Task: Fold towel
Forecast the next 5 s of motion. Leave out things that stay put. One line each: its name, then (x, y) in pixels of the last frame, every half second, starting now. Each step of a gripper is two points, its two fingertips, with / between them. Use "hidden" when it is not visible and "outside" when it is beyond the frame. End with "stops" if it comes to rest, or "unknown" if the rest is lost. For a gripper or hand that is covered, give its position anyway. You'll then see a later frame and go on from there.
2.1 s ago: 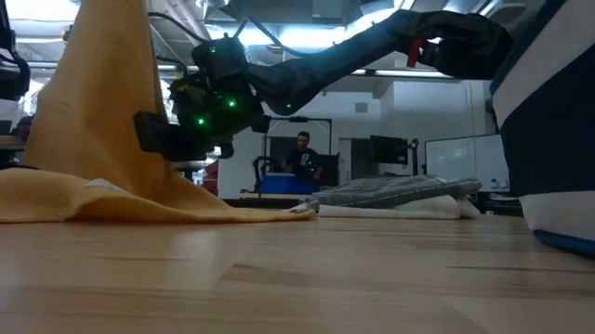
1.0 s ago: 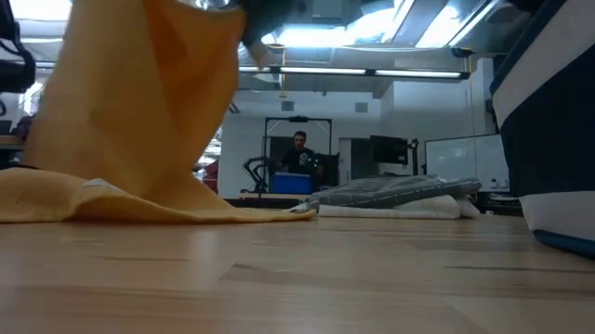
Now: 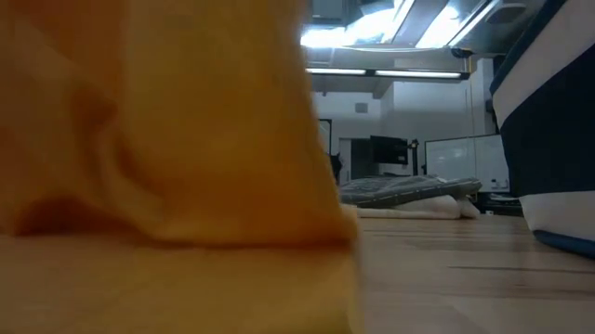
yellow towel: (169, 172) (149, 195) (169, 163) (181, 145) (180, 146) (174, 131) (195, 130) (234, 137) (237, 148) (210, 170) (213, 213)
robot's right gripper: outside outside (329, 28)/(329, 28) (326, 58)/(326, 58) (338, 58)/(338, 58) (383, 2)/(383, 2) outside outside outside (348, 78)/(348, 79) (318, 160)/(318, 160)

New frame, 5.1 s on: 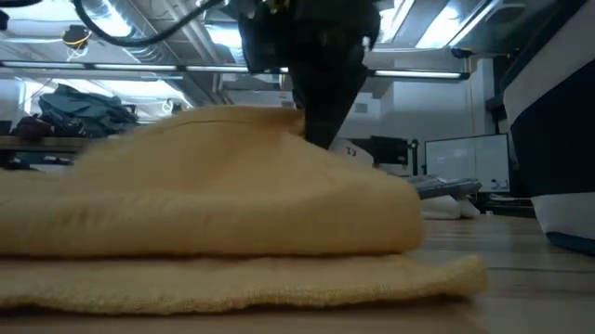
yellow towel: (216, 223) (218, 243) (218, 243) (218, 243) (191, 252) (184, 253) (159, 242) (163, 239) (163, 239) (137, 244) (112, 249)
robot's left gripper: outside outside outside outside outside (82, 201)/(82, 201) (107, 177)/(107, 177) (43, 125)/(43, 125) (3, 153)/(3, 153) (49, 195)/(49, 195) (104, 214)/(104, 214)
robot's right gripper: (317, 162)/(316, 163) (326, 168)/(326, 167) (305, 165)/(302, 163) (257, 188)/(257, 188) (307, 258)/(307, 258) (278, 275)/(278, 276) (171, 251)/(172, 252) (184, 119)/(185, 120) (243, 197)/(243, 197) (271, 235)/(271, 235) (227, 216)/(227, 217)

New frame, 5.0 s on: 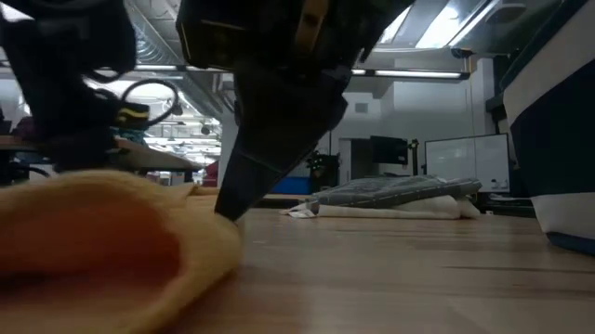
yellow towel: (112, 249) (109, 245) (107, 243) (107, 243) (106, 243) (103, 243) (101, 244) (99, 244) (92, 243) (75, 243) (71, 241)
robot's left gripper: (104, 214)/(104, 214) (169, 187)/(169, 187) (100, 103)/(100, 103) outside outside outside outside outside outside outside outside
robot's right gripper: (227, 216)/(227, 217) (212, 212)/(213, 213) (266, 238)/(267, 237) (275, 243)/(254, 231) (240, 228)/(199, 195) (199, 290)/(173, 231) (180, 295)/(165, 232) (179, 297)/(165, 234) (170, 301)/(157, 236) (169, 306)/(154, 240) (129, 296)/(129, 231)

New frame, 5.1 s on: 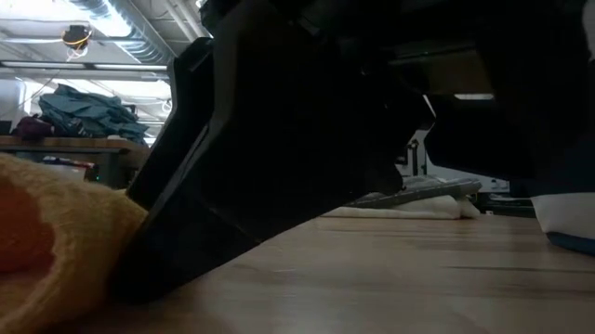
yellow towel: (71, 241) (71, 241) (78, 237) (88, 232) (101, 204) (99, 169) (104, 165) (128, 141) (168, 149) (194, 171) (207, 185)
robot's left gripper: outside outside outside outside outside outside outside outside (78, 77)/(78, 77) (125, 129)/(125, 129) (153, 152)/(153, 152)
robot's right gripper: (129, 296)/(129, 231) (129, 296)/(129, 230) (129, 290)/(129, 230) (120, 269)/(124, 253) outside outside outside outside (292, 65)/(292, 65) (308, 90)/(308, 90) (329, 149)/(329, 149)

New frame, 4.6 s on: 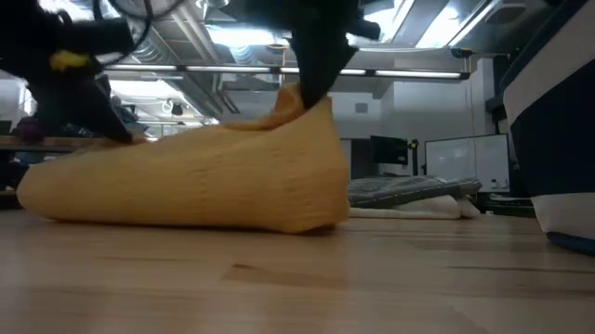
yellow towel: (200, 176) (210, 189) (218, 199) (214, 201) stops
robot's left gripper: (129, 140)/(129, 140) (162, 161)/(162, 161) (164, 184)/(165, 186) (158, 186)/(165, 193) (182, 142)/(186, 149) (158, 122)/(150, 118) (152, 126)/(149, 119) (144, 121)/(144, 110) (150, 122)/(155, 110) (136, 153)/(148, 142) (149, 161)/(165, 143)
robot's right gripper: (312, 106)/(312, 106) (331, 163)/(331, 163) (358, 200)/(361, 196) (377, 218)/(384, 204) (426, 210)/(426, 199) (425, 204)/(422, 196) (393, 121)/(394, 118) (343, 109)/(342, 112) (334, 123)/(337, 126) (324, 116)/(328, 122) (315, 119)/(316, 126)

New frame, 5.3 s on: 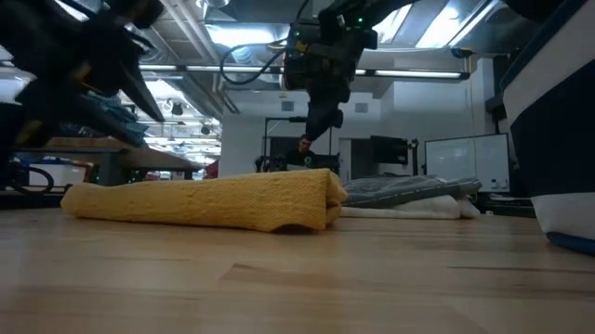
yellow towel: (212, 201) (213, 201) (213, 201) (214, 201) (210, 198) (194, 194) (177, 190) (153, 186) (153, 201) stops
robot's left gripper: (140, 144)/(159, 123) (109, 183)/(133, 161) (151, 202)/(173, 182) (150, 217)/(172, 200) (133, 222)/(155, 210) (71, 201)/(93, 193) (23, 176)/(43, 166) (56, 159)/(74, 140) (58, 210)/(78, 191) (109, 171)/(122, 154) (81, 125)/(93, 111)
robot's right gripper: (310, 132)/(311, 139) (279, 127)/(280, 134) (280, 180)/(283, 186) (273, 185)/(278, 191) (285, 184)/(291, 193) (276, 179)/(281, 191) (253, 158)/(263, 177) (238, 68)/(247, 102) (259, 57)/(265, 92) (245, 118)/(254, 143) (284, 76)/(290, 92)

